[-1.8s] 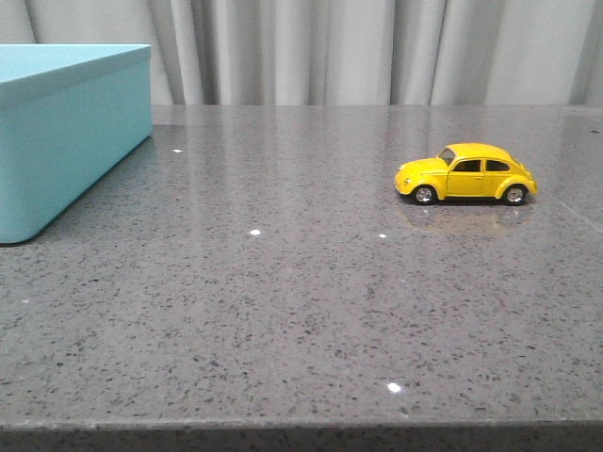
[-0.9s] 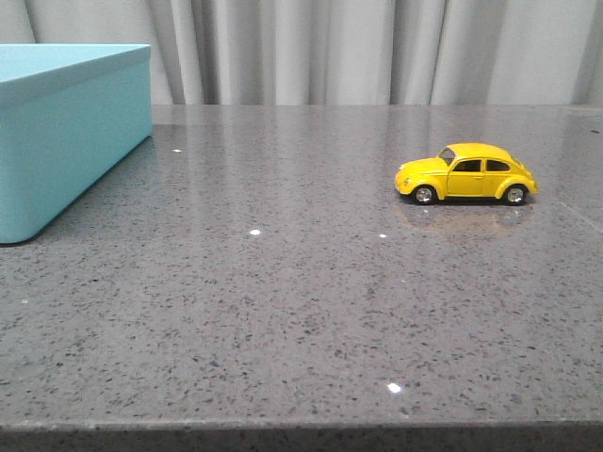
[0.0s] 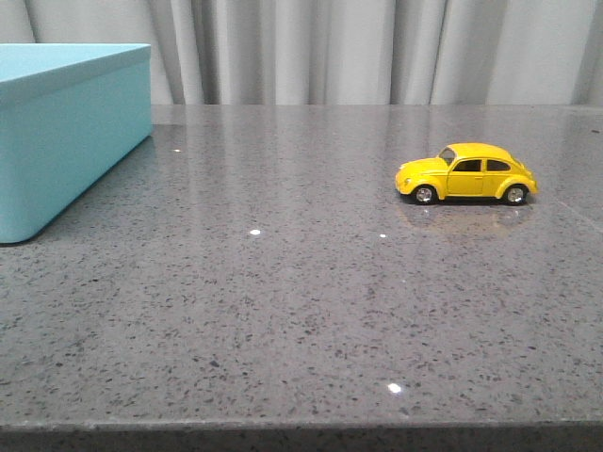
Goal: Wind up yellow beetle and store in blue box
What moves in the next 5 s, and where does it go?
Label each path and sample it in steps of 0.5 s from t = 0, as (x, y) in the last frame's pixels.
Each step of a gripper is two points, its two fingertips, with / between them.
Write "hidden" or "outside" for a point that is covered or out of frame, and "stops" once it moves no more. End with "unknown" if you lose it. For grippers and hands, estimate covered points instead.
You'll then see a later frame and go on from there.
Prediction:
yellow toy beetle car: (466, 174) (466, 174) (466, 174) (466, 174) (466, 174) (466, 174) (464, 173) (483, 173) (512, 175) (451, 175) (389, 174)
robot's right gripper: outside outside outside outside (491, 13)/(550, 25) (436, 92)/(501, 103) (418, 139)/(481, 148) (421, 147)/(485, 154) (516, 155)/(585, 154) (576, 137)/outside outside

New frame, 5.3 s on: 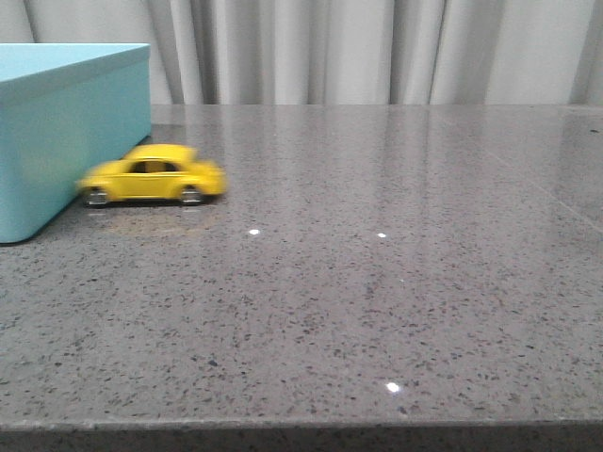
yellow toy beetle car: (153, 176) (153, 176) (147, 176) (147, 176) (147, 176) (148, 177) (157, 126) (173, 24) hidden hidden hidden
robot's left gripper: outside outside outside (164, 58)/(175, 87) (172, 132)/(173, 164) (175, 151)/(176, 181) (182, 134)/(183, 154) outside outside outside outside

